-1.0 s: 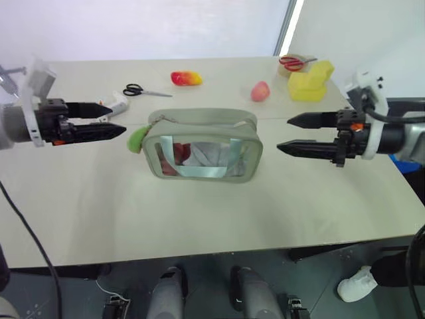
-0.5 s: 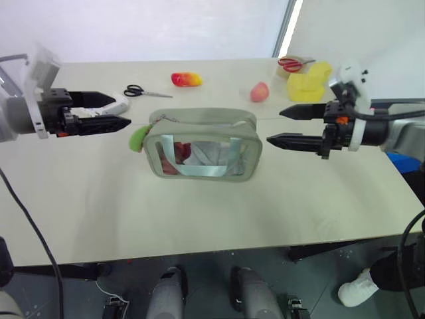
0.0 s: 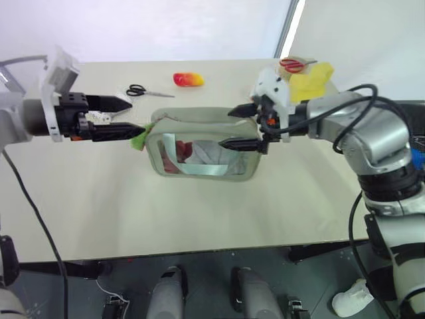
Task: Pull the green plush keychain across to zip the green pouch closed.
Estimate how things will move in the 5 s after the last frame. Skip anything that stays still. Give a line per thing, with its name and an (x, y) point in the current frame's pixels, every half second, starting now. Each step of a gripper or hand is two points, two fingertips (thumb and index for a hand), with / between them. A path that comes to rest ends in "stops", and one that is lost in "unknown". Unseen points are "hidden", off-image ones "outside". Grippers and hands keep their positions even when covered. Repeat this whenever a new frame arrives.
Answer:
green zippered pouch: (202, 145) (196, 140) (180, 137) (178, 138) (177, 139) (176, 137) (177, 131) (172, 138) (169, 143) (167, 148) (166, 148)
green plush keychain: (138, 140) (135, 135) (118, 126) (116, 129) (114, 131) (112, 126) (116, 120) (105, 133) (101, 145) (101, 157) (99, 156)
left gripper: (146, 130)/(133, 106) (135, 132)/(119, 108) (132, 136)/(116, 112) (133, 135)/(117, 110) (134, 134)/(118, 109) (134, 133)/(119, 108) (134, 133)/(119, 108) (116, 137)/(99, 114) (94, 143)/(74, 122) (82, 156)/(62, 138) (107, 172)/(90, 156)
right gripper: (218, 144)/(227, 114) (210, 133)/(214, 124) (191, 128)/(194, 120) (190, 126)/(193, 119) (190, 125)/(193, 117) (187, 125)/(191, 117) (185, 132)/(189, 124) (190, 139)/(193, 129) (200, 145)/(202, 133) (207, 145)/(211, 138) (206, 146)/(209, 138)
human hand: outside outside (406, 128)/(404, 134) outside outside (416, 143)/(416, 151) (394, 120)/(392, 128) (395, 120)/(394, 129) (397, 119)/(395, 128) (400, 120)/(398, 129) (412, 146)/(415, 158)

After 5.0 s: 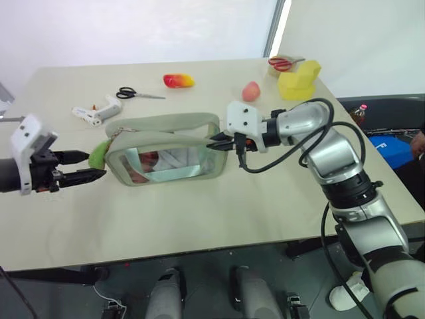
green zippered pouch: (166, 148) (167, 144) (167, 144) (167, 144) (167, 144) (167, 144) (171, 143) (175, 142) (175, 142) (178, 141) (182, 140)
green plush keychain: (99, 156) (117, 101) (128, 110) (139, 118) (143, 122) (143, 122) (149, 118) (153, 116) (153, 115) (183, 107) (257, 114)
left gripper: (107, 172)/(90, 156) (118, 109)/(114, 102) (127, 120)/(119, 104) (137, 130)/(125, 106) (128, 138)/(116, 115) (125, 149)/(113, 136) (124, 144)/(122, 141) (128, 142)/(126, 140) (128, 142)/(126, 140) (130, 142)/(127, 140) (135, 142)/(132, 140)
right gripper: (206, 146)/(209, 138) (205, 146)/(208, 138) (204, 145)/(208, 137) (204, 144)/(207, 136) (204, 144)/(207, 136) (205, 144)/(208, 136) (206, 147)/(206, 132) (158, 134)/(159, 93) (156, 124)/(157, 103) (187, 109)/(189, 100) (258, 116)/(260, 110)
human hand: (412, 146)/(415, 158) (401, 136)/(402, 146) (403, 138)/(404, 149) (406, 141)/(407, 152) (401, 139)/(404, 149) (402, 143)/(405, 154) (408, 143)/(410, 152) (396, 132)/(398, 141) (403, 140)/(405, 149) (406, 141)/(408, 150) outside

